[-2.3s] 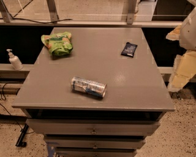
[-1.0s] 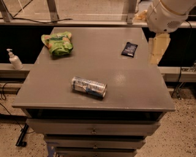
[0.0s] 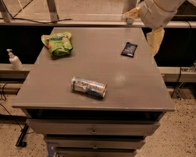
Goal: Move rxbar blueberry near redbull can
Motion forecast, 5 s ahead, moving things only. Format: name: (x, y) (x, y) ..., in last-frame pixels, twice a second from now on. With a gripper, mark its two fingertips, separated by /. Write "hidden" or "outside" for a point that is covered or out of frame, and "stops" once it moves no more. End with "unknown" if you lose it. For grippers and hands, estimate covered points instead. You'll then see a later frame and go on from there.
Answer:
dark blue rxbar snack bar: (129, 50) (129, 50) (129, 50) (129, 50) (129, 50) (129, 50) (129, 50) (130, 51) (128, 51) (126, 51) (130, 55)
robot gripper: (123, 17)/(153, 55) (119, 24)/(152, 55) (115, 29)/(149, 51) (113, 32)/(147, 49) (114, 35)/(147, 49) (119, 39)/(146, 51) (124, 45)/(143, 54) (126, 46)/(139, 52) (125, 47)/(135, 52) (124, 46)/(134, 53) (128, 50)/(138, 57)

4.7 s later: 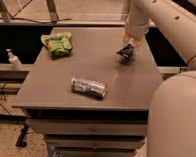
dark blue rxbar snack bar: (126, 51) (132, 57) (130, 69) (129, 69) (126, 73) (122, 80) (119, 82) stops
robot gripper: (124, 46)/(134, 53) (130, 51)/(139, 59) (129, 63)/(138, 73) (128, 63)/(137, 73) (125, 66)/(134, 77) (121, 72)/(131, 83) (118, 75)/(128, 85) (117, 76)/(127, 86) (115, 76)/(126, 86) (112, 74)/(131, 91) (106, 66)/(142, 98)

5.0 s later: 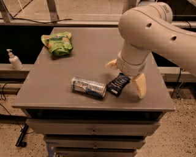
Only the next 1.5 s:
robot gripper: (106, 66)/(142, 98) (114, 53)/(154, 86) (147, 23)/(175, 70) (175, 1)/(190, 59)

